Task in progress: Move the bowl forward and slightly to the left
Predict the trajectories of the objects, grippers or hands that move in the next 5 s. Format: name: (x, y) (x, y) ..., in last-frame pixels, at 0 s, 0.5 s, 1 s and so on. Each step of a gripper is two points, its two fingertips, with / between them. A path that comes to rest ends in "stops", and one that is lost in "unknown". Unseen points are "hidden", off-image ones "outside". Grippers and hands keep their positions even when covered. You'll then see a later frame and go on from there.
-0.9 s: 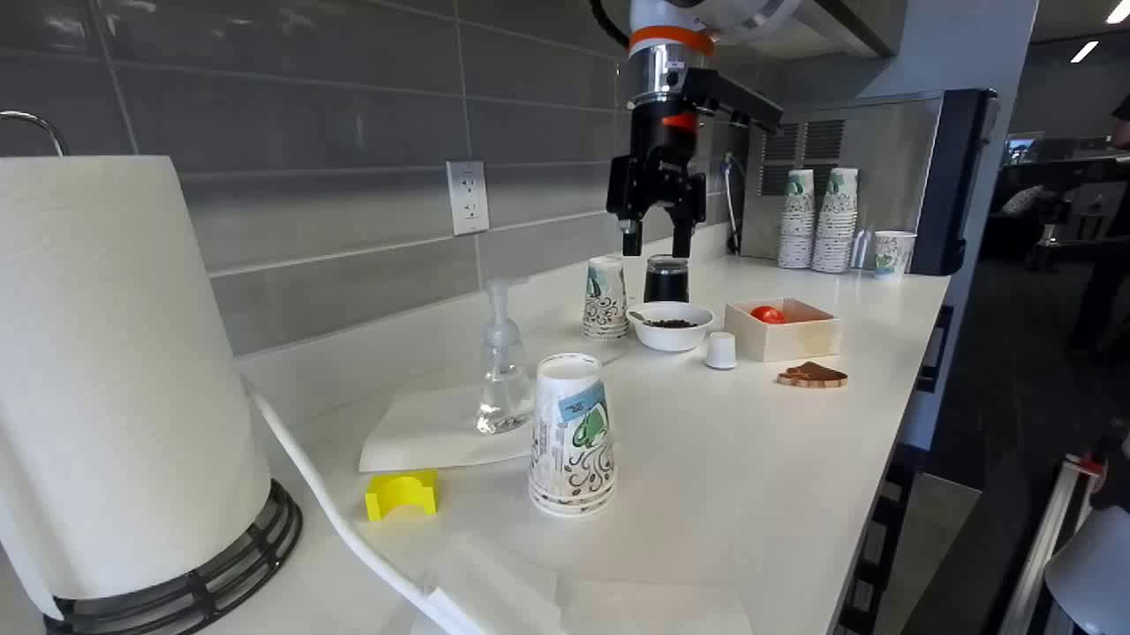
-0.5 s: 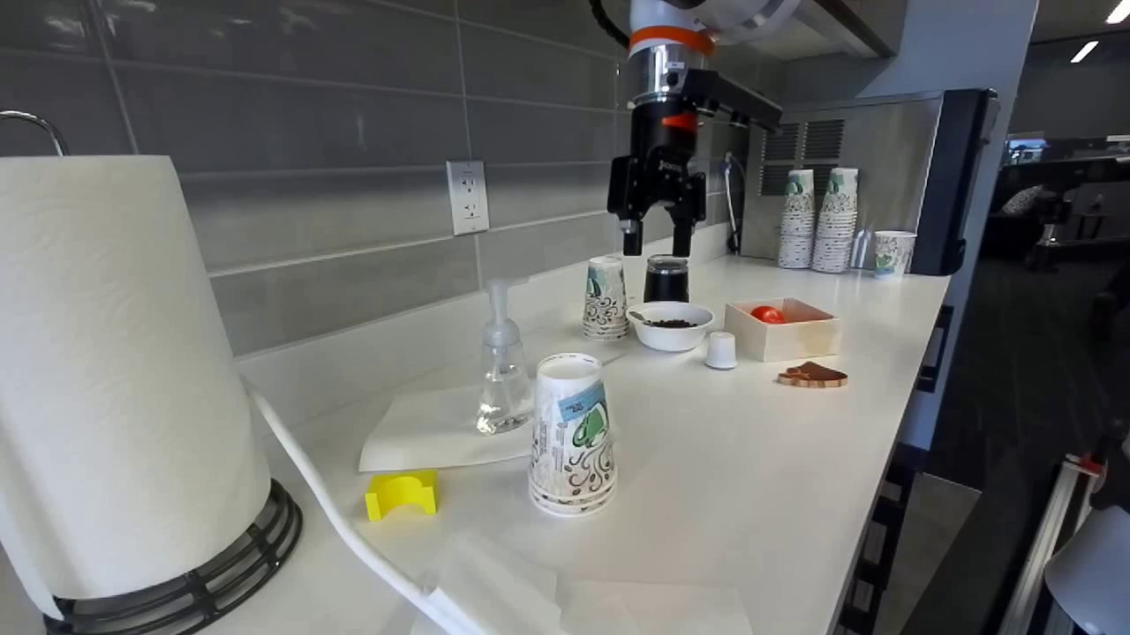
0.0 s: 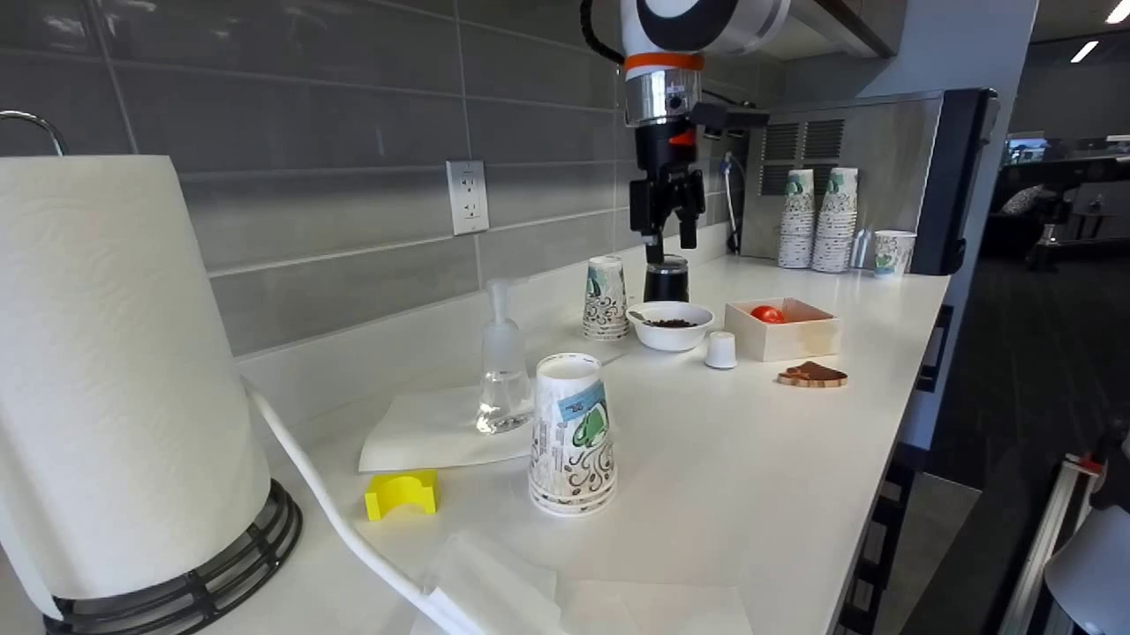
white bowl with dark contents: (671, 325) (671, 325) (671, 325) (671, 326) (671, 327) (672, 329) (674, 335) (675, 342) (670, 349) (678, 356) (692, 365)
metal spoon: (648, 321) (648, 321) (648, 321) (649, 322) (649, 324) (646, 325) (630, 327) (619, 332) (632, 353) (641, 374) (648, 380)
gripper: (688, 248)/(659, 263) (681, 273)/(670, 291) (668, 305)/(661, 324) (675, 323)/(669, 343) (673, 340)/(671, 360) (677, 346)/(677, 364) (669, 351)/(675, 368) (653, 362)/(667, 379) (667, 375)/(684, 391) (685, 391)/(701, 410) (693, 406)/(706, 427)

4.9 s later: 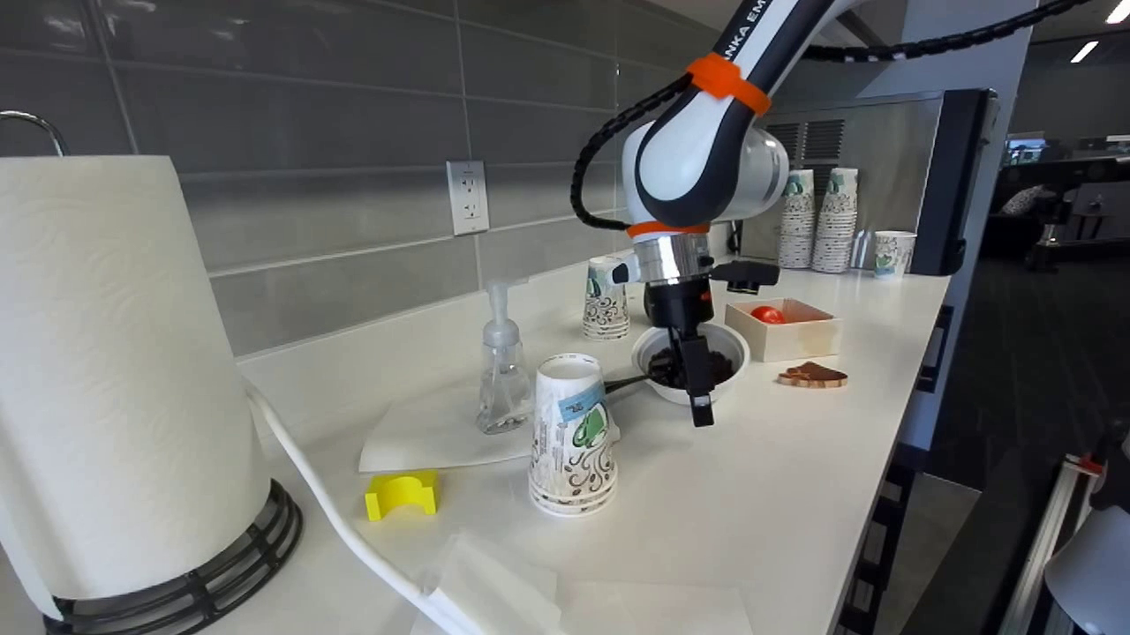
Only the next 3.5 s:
white bowl with dark contents: (690, 363) (697, 368) (703, 372) (708, 376) stops
metal spoon: (644, 377) (658, 387) (672, 396) (683, 402) (681, 393) stops
gripper: (691, 402)/(704, 422) (699, 413)/(714, 436) (707, 418)/(728, 440) (721, 420)/(740, 441) (720, 403)/(730, 419) (717, 377)/(718, 390) (722, 336)/(700, 347) (748, 292)/(707, 304)

